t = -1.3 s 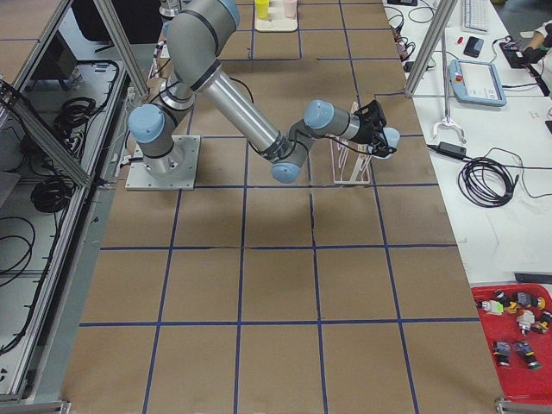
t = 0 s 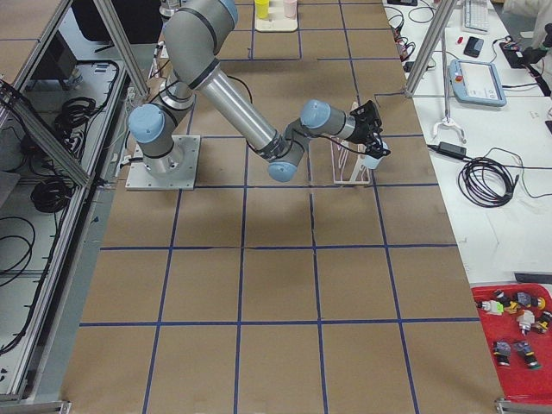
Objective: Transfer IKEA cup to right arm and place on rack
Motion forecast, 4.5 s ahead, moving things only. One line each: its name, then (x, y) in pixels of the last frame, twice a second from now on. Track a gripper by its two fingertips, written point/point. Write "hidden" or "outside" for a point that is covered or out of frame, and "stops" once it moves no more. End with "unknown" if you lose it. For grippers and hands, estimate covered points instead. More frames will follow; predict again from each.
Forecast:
robot's right gripper: (383, 132)/(390, 153) (383, 124)/(390, 145) (368, 105)/(372, 129) (332, 85)/(332, 108) (297, 60)/(297, 79) (288, 55)/(288, 74) (285, 50)/(287, 68) stops

